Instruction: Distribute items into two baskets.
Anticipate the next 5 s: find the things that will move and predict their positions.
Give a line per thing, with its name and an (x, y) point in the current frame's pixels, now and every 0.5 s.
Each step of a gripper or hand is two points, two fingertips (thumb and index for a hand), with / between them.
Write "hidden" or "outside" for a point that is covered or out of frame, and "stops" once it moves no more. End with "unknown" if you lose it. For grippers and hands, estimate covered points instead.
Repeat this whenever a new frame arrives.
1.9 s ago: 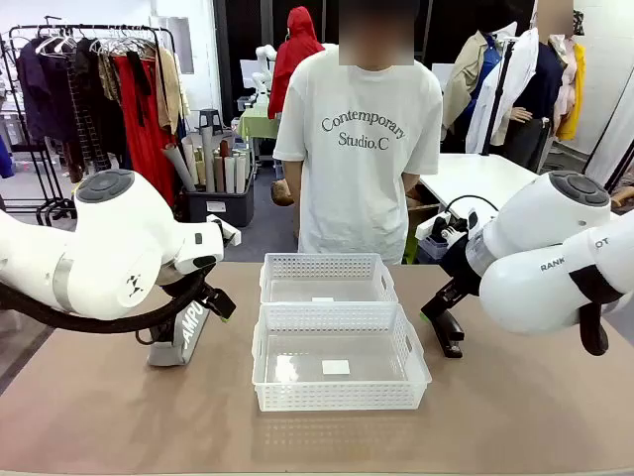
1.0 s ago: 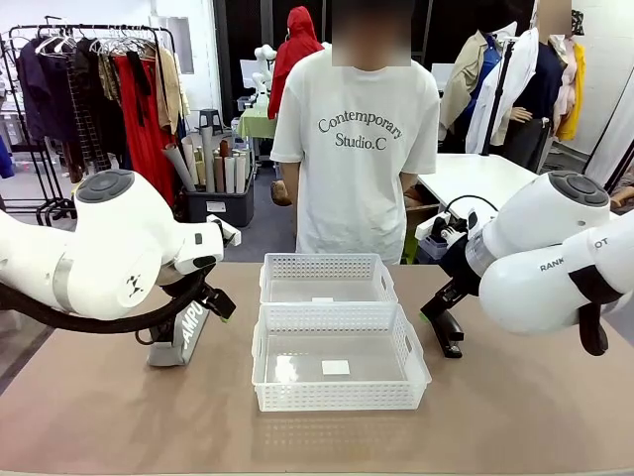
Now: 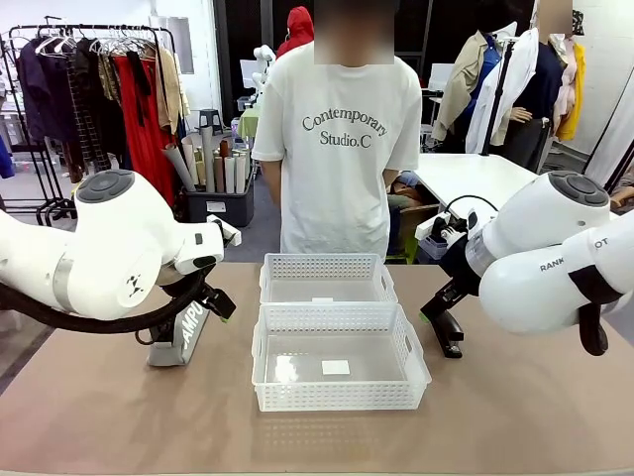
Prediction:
robot's left gripper: (227, 318)/(193, 299) (234, 318)/(200, 299) (257, 293)/(224, 276) (256, 274)/(225, 256) (258, 280)/(226, 262) (246, 298)/(217, 278) (245, 287)/(223, 278) (250, 239)/(240, 262) (242, 224)/(236, 255) (240, 219)/(235, 253) (198, 156)/(204, 209)
robot's right gripper: (451, 296)/(423, 317) (445, 300)/(416, 320) (431, 278)/(402, 290) (434, 270)/(405, 274) (433, 270)/(403, 276) (433, 271)/(403, 275) (422, 263)/(394, 252) (419, 244)/(399, 212) (423, 236)/(407, 200) (422, 224)/(413, 182) (426, 177)/(429, 124)

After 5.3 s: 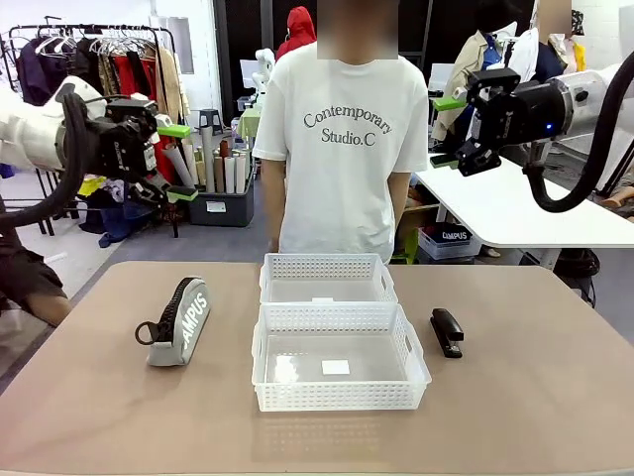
hand on the left: outside outside (275, 255)/(268, 263) (279, 253)/(269, 262) (260, 249)/(241, 262) (236, 244)/(205, 262) (235, 243)/(202, 262) (233, 243)/(201, 262) (233, 241)/(202, 260) (232, 238)/(201, 257) (232, 235)/(202, 254)
robot's left gripper: (189, 135)/(196, 191) (186, 102)/(195, 162) (192, 97)/(197, 156) (192, 98)/(197, 157) (192, 98)/(197, 157) (192, 98)/(197, 157) (192, 98)/(197, 157) (192, 98)/(197, 157) (193, 109)/(190, 164) (190, 171)/(159, 194) (191, 235)/(153, 236)
robot's right gripper: (432, 161)/(434, 107) (438, 155)/(442, 100) (440, 141)/(448, 85) stops

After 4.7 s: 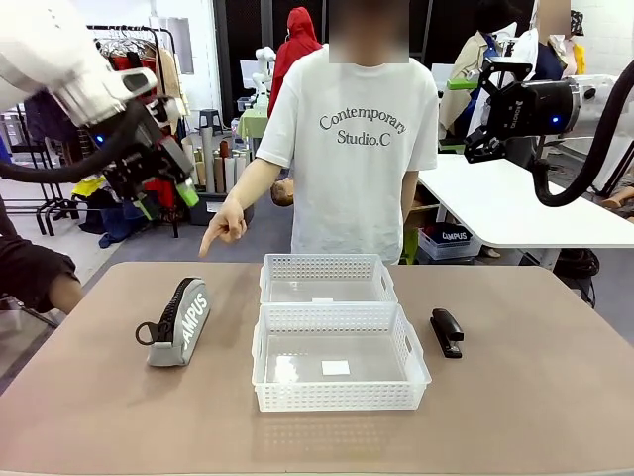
gray CAMPUS pencil case: (179, 323) (179, 323) (179, 323) (179, 323) (179, 323) (179, 323) (180, 325) (179, 317) (170, 278) (160, 216) (151, 166)
hand on the left: (232, 237)/(201, 256) (233, 234)/(202, 253) (234, 235)/(202, 254) (230, 237)/(198, 256) (230, 238)/(198, 258) (230, 238)/(199, 260) (231, 238)/(201, 261) (234, 236)/(203, 258) (250, 221)/(229, 237) (296, 232)/(288, 241) (288, 257)/(280, 266)
robot's left gripper: (192, 204)/(156, 215) (186, 253)/(148, 251) (187, 260)/(149, 256) (183, 263)/(143, 256) (191, 301)/(148, 296) (194, 313)/(159, 312) (185, 316)/(171, 315) (179, 311)/(171, 311) (170, 271)/(162, 271) (156, 205)/(147, 205) (144, 138)/(134, 139)

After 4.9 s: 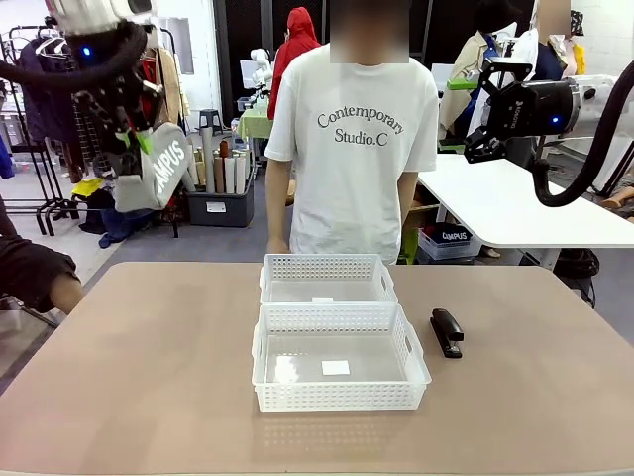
gray CAMPUS pencil case: (152, 170) (150, 151) (150, 147) (150, 147) (150, 147) (150, 147) (160, 148) (186, 150) (229, 159) (268, 179) (296, 196)
hand on the left: (288, 257)/(279, 266) (288, 259)/(281, 269) (299, 241)/(294, 249) (311, 254)/(301, 277) (318, 263)/(304, 297) (320, 261)/(307, 299) (321, 261)/(309, 299) (320, 261)/(308, 300) (318, 262)/(305, 301) outside outside
hand on the right: outside outside outside outside outside outside outside outside (394, 251)/(400, 261) (381, 220)/(391, 233) (369, 200)/(393, 192)
robot's left gripper: (145, 148)/(136, 149) (143, 127)/(134, 128) (143, 128)/(134, 129) (143, 128)/(134, 129) (143, 128)/(134, 129) (143, 128)/(134, 129) (146, 134)/(137, 134) (166, 129)/(162, 128) (216, 143)/(213, 140) (255, 161)/(253, 158) (274, 176)/(273, 172)

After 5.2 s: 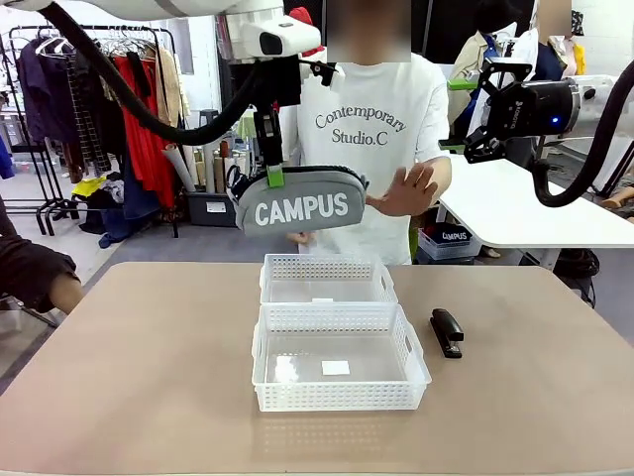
gray CAMPUS pencil case: (300, 200) (304, 211) (304, 212) (304, 212) (304, 212) (306, 215) (318, 231) (330, 247) (332, 279) (336, 317) (338, 337)
hand on the left: (310, 237)/(303, 243) (297, 252)/(290, 260) (292, 257)/(283, 266) (289, 257)/(280, 266) (294, 256)/(285, 265) (297, 256)/(288, 265) (291, 255)/(282, 264) (285, 254)/(276, 264) (283, 252)/(275, 263) outside outside
hand on the right: (365, 198)/(401, 169) (369, 202)/(407, 165) (372, 196)/(406, 168) (382, 180)/(408, 194) (373, 234)/(390, 260) (366, 277)/(375, 313) (367, 275)/(375, 309) (368, 272)/(375, 306) (368, 267)/(375, 303) (368, 270)/(375, 305) (368, 272)/(375, 308)
robot's left gripper: (277, 182)/(277, 178) (281, 192)/(281, 188) (281, 193)/(281, 190) (281, 193)/(281, 190) (281, 193)/(281, 190) (281, 193)/(281, 190) (282, 194)/(281, 190) (304, 221)/(304, 217) (311, 258)/(310, 252) (319, 300)/(318, 294) (324, 323)/(324, 317)

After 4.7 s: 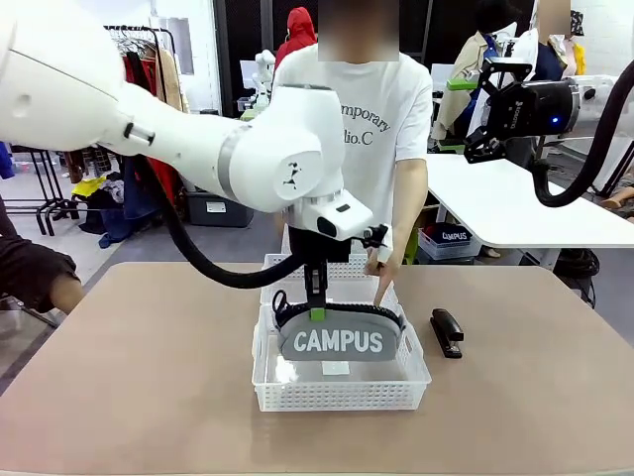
gray CAMPUS pencil case: (339, 332) (338, 341) (337, 349) (337, 356) stops
hand on the right: (368, 272)/(375, 306) (368, 272)/(375, 308) (368, 273)/(374, 310) (375, 266)/(381, 300) (406, 227)/(416, 243) outside outside outside outside outside outside
robot's left gripper: (320, 312)/(320, 306) (325, 327)/(325, 322) (322, 334)/(322, 329) (321, 339)/(320, 328) (319, 341)/(318, 316) (319, 340)/(317, 311) (318, 342)/(316, 313) (318, 340)/(317, 312) (310, 298)/(305, 280) (294, 240)/(283, 241) (281, 181)/(267, 201)

